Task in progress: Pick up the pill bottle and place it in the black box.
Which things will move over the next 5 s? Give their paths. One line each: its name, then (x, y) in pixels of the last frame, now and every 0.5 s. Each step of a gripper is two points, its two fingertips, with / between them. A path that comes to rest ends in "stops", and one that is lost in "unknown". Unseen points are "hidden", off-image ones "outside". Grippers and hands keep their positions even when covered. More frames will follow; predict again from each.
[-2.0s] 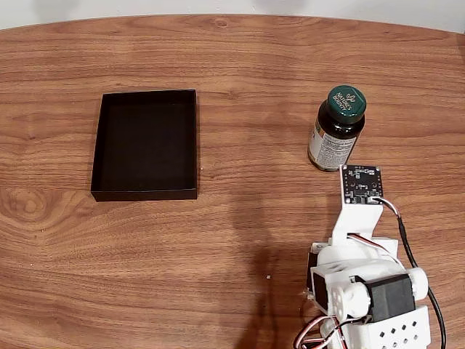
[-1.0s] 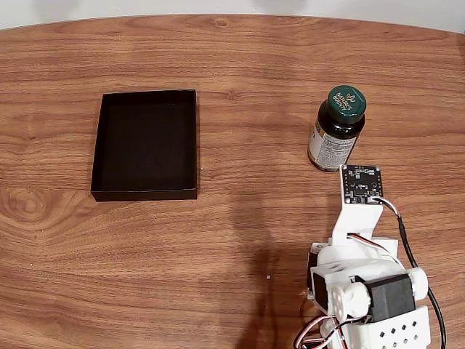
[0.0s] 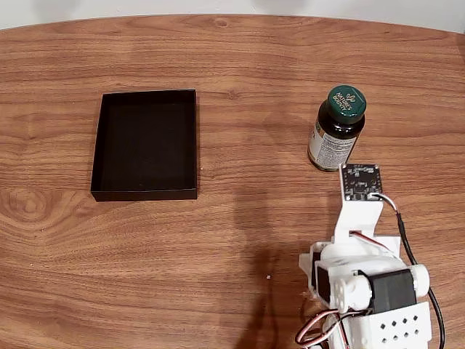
gripper: (335, 165)/(336, 178) (365, 124)/(361, 149) (373, 115)/(366, 152) (386, 101)/(379, 139) (381, 92)/(374, 127) (388, 91)/(379, 125) (397, 86)/(386, 123) (400, 83)/(392, 120) (402, 84)/(395, 122) (403, 79)/(392, 115) (389, 68)/(376, 100)

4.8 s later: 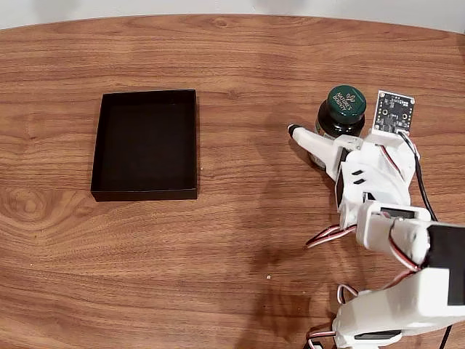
green-capped pill bottle: (336, 129) (336, 129) (338, 127) (340, 124) (340, 122) (330, 117) (296, 112) (239, 117) (187, 121) (166, 116) (148, 118)
gripper: (391, 70)/(378, 103) (384, 65)/(370, 95) (380, 66)/(369, 93) (382, 61)/(375, 79) (374, 67)/(369, 84) (368, 58)/(363, 73) (335, 53)/(327, 64) (264, 61)/(250, 71) (215, 57)/(200, 69) (188, 51)/(177, 64) (168, 56)/(159, 69)

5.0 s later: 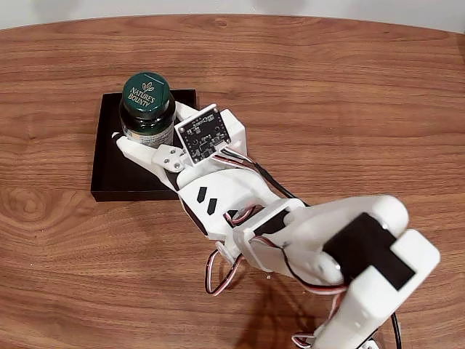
green-capped pill bottle: (148, 118) (148, 123) (149, 128) (149, 131) (148, 131) (147, 132) (147, 132) (150, 129) (153, 126) stops
gripper: (168, 56)/(159, 69) (166, 58)/(159, 72) (163, 65)/(157, 78) (163, 79)/(159, 92) (162, 77)/(156, 93) (166, 82)/(158, 102) (186, 77)/(176, 97) (219, 63)/(209, 83) (266, 55)/(258, 76) (298, 61)/(291, 83) (315, 75)/(309, 92)

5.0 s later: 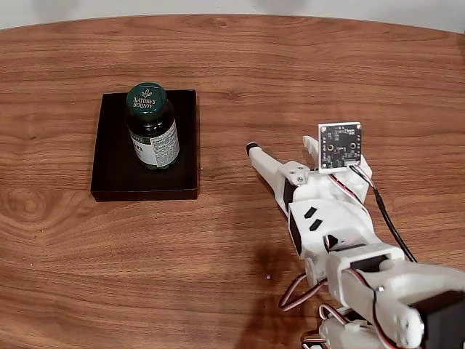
gripper: (315, 75)/(309, 92) (330, 85)/(329, 93) (345, 113)/(345, 113) (343, 149)/(343, 149) (345, 177)/(345, 177) (353, 180)/(353, 180) (358, 176)/(358, 176) (358, 174)/(358, 174) (358, 170)/(358, 170) stops

